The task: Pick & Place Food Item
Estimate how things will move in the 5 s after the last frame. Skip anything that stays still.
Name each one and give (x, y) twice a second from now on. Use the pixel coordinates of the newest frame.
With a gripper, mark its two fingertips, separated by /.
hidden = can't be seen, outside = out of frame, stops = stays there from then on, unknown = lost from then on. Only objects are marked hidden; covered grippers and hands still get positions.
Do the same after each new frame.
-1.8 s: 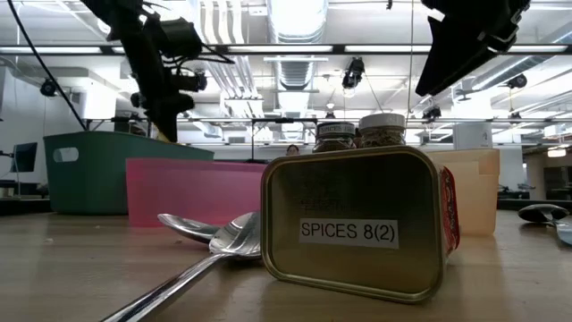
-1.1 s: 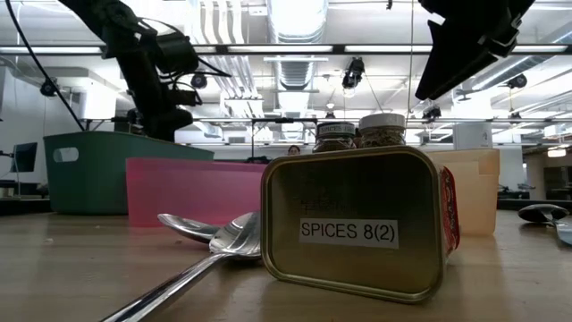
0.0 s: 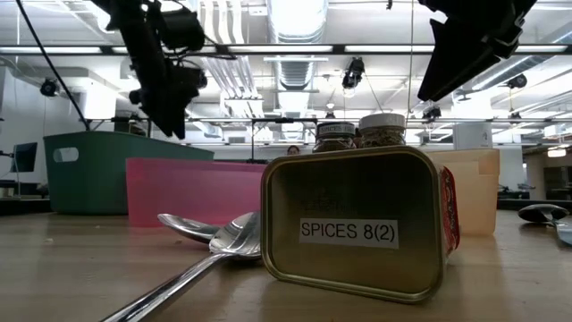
blue-handled spoon: (552, 221) (552, 221) (552, 221) (552, 221) (552, 221) (553, 221) (554, 220) (555, 220) (556, 215) (556, 181) (514, 126)
robot's left gripper: (171, 134)/(182, 137) (187, 99)/(195, 94) (183, 78)/(183, 69) (183, 86)/(182, 79) (185, 84)/(179, 81) (186, 84)/(179, 81) (186, 84)/(179, 81) (185, 84)/(177, 82) (185, 84)/(177, 82) (185, 85)/(178, 81) (194, 73)/(191, 65)
robot's right gripper: (421, 100)/(431, 100) (424, 102)/(435, 104) (435, 101)/(445, 110) (514, 117)/(544, 124) (533, 157)/outside (543, 194)/outside (535, 208)/outside (549, 230)/outside outside outside (540, 115)/(540, 115)

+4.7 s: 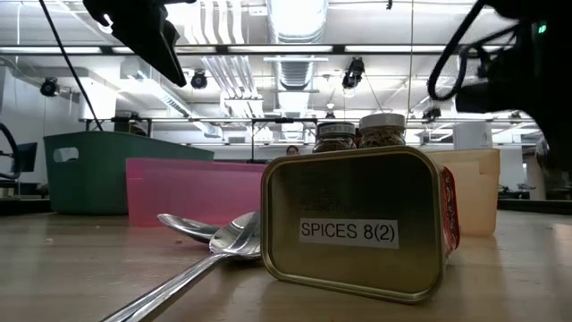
blue-handled spoon: (556, 159) (485, 104) (415, 48) (358, 4) hidden hidden hidden hidden hidden (214, 57) (225, 123)
robot's left gripper: (185, 85)/(178, 81) (209, 58)/(209, 44) outside outside outside outside outside outside outside (206, 84)/(206, 84) (201, 153)/(201, 153)
robot's right gripper: outside (473, 76)/(473, 76) outside outside outside outside outside outside outside (310, 4)/(328, 15) (355, 19)/(372, 26)

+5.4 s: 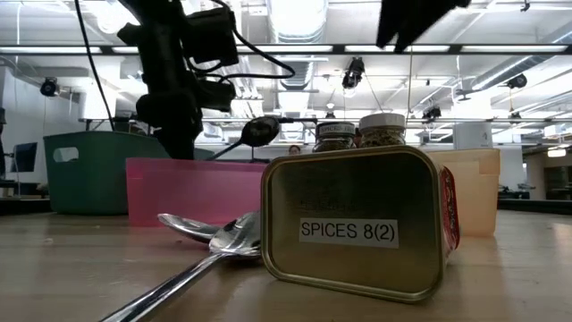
blue-handled spoon: (227, 149) (227, 166) hidden hidden hidden hidden hidden hidden hidden hidden hidden
robot's left gripper: (192, 176)/(192, 176) (182, 189)/(182, 189) (179, 205)/(179, 205) (182, 204)/(181, 204) (183, 204)/(181, 204) (197, 168)/(195, 165) (182, 118)/(175, 110) (145, 83)/(136, 61) (127, 123)/(131, 99) (214, 165)/(239, 141) (181, 235)/(210, 230)
robot's right gripper: (381, 48)/(398, 53) (390, 68)/(407, 70) (386, 67)/(403, 69) (388, 66)/(405, 69) (390, 70)/(406, 72) (389, 67)/(405, 71) (392, 36)/(410, 54) (412, 12)/(423, 44) (431, 81)/(440, 102) (429, 73)/(432, 91) (423, 70)/(425, 86)

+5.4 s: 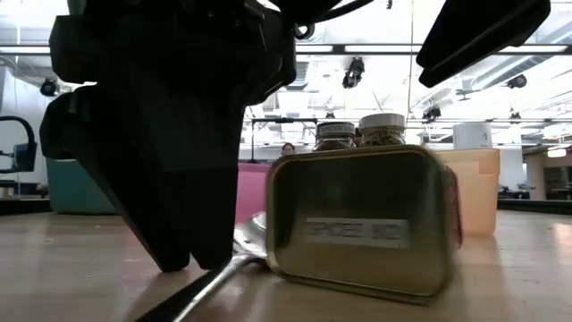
all-steel spoon: (226, 267) (231, 268) (230, 268) (187, 266) (149, 254) (161, 216) (190, 164) (220, 112) (234, 127) (236, 163) hidden
robot's left gripper: (177, 266)/(211, 263) (169, 233)/(199, 225) (198, 233)/(238, 217) (190, 280)/(229, 276) (136, 285)/(141, 287) (86, 258)/(86, 259) (92, 97)/(92, 97) (196, 73)/(196, 73) (227, 131)/(228, 131) (240, 176)/(240, 176) (225, 193)/(225, 193)
robot's right gripper: (422, 68)/(424, 85) (422, 67)/(424, 84) (422, 66)/(424, 83) (421, 64)/(424, 82) (419, 55)/(422, 76) (421, 54)/(423, 75) (422, 55)/(424, 76) stops

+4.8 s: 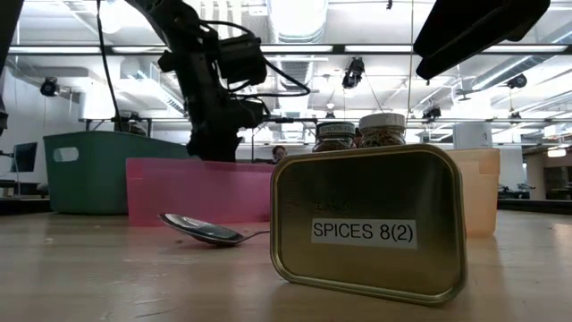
robot's left gripper: (232, 186)/(232, 186) (219, 198)/(219, 198) (219, 202)/(219, 202) (216, 205)/(216, 205) (217, 205)/(219, 205) (211, 195)/(218, 194) (200, 159)/(206, 152) (170, 104)/(162, 88) (135, 104)/(130, 88) (96, 106)/(84, 95) (98, 68)/(88, 47)
robot's right gripper: (419, 57)/(422, 77) (416, 55)/(420, 75) (417, 55)/(420, 75) (416, 55)/(420, 75) (416, 55)/(419, 75) (418, 57)/(421, 77) (413, 55)/(418, 75) (398, 56)/(406, 76) (354, 83)/(369, 103) (305, 93)/(318, 109) (274, 174)/(283, 172)

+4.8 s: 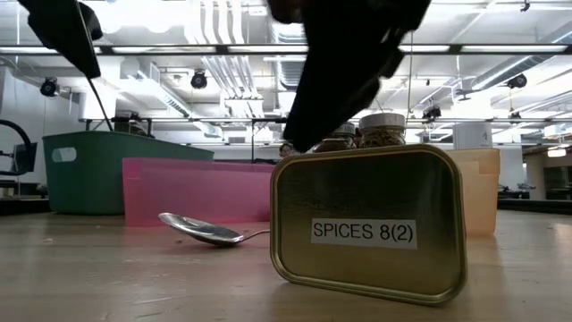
green-handled spoon: (264, 233) (264, 233) (266, 234) (269, 176) (280, 54) hidden hidden hidden hidden hidden hidden
gold rectangular tin: (369, 224) (371, 224) (379, 226) (383, 227) stops
robot's left gripper: (99, 80)/(90, 62) (92, 56)/(80, 33) (84, 49)/(67, 25) (82, 49)/(65, 24) (102, 35)/(91, 11) outside outside outside outside outside outside
robot's right gripper: (289, 141)/(298, 149) (285, 216)/(287, 205) (290, 246)/(290, 239) (268, 198)/(268, 197) (251, 3)/(253, 4) outside outside outside outside outside outside

